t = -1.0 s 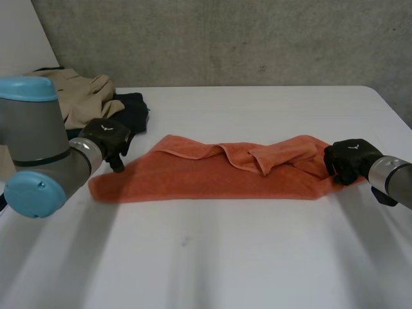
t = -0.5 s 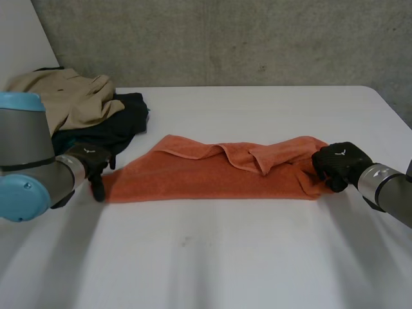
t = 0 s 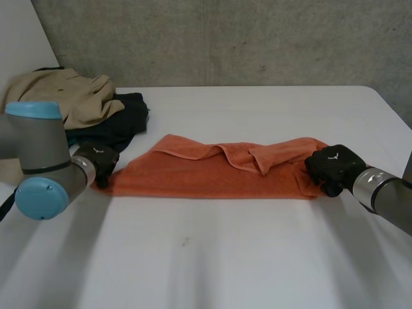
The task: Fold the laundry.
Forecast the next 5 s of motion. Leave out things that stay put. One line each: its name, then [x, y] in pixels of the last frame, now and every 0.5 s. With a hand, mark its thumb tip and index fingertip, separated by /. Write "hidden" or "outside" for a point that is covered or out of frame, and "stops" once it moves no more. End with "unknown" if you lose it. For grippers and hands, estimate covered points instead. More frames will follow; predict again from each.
orange towel: [225, 171] [226, 177] [220, 172] [218, 88] [222, 147] [208, 167] [206, 179] [208, 177] [203, 171] [184, 156] [232, 183]
left robot hand: [103, 186]/[111, 173] [113, 117]/[119, 104] [135, 67]/[143, 48] [113, 23]/[120, 11] [142, 158]/[152, 140] [144, 199]/[156, 156] [135, 186]/[141, 169] [120, 129]/[125, 115] [122, 82]/[126, 66] [91, 68]/[92, 55] [95, 180]/[105, 164]
right robot hand: [324, 190]/[315, 182] [272, 231]/[259, 212] [227, 188]/[219, 149] [260, 47]/[254, 31] [265, 138]/[253, 121] [250, 157]/[238, 139] [256, 154]/[246, 129] [284, 201]/[277, 144] [279, 267]/[265, 225] [275, 236]/[263, 217] [395, 151]/[384, 142]

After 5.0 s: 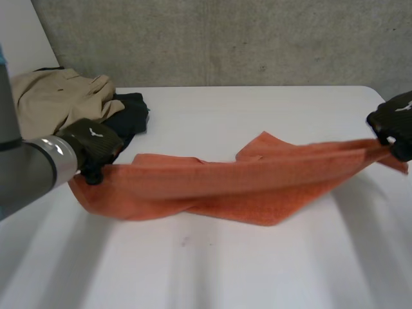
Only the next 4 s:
orange towel: [232, 183] [239, 48] [239, 122] [241, 134] [242, 137] [241, 153] [240, 193] [240, 100] [244, 126]
left robot hand: [95, 180]/[105, 164] outside [127, 127]/[136, 113] [124, 140]/[132, 124] [119, 125]/[128, 111] [109, 136]/[116, 121] [88, 195]/[102, 178] [88, 50]/[95, 35] [111, 125]/[120, 111]
right robot hand: [395, 151]/[384, 142] outside [354, 141]/[346, 133] [349, 169]/[347, 151] [344, 181]/[338, 154] [359, 190]/[349, 165] [400, 206]/[388, 194] outside [399, 149]/[391, 140]

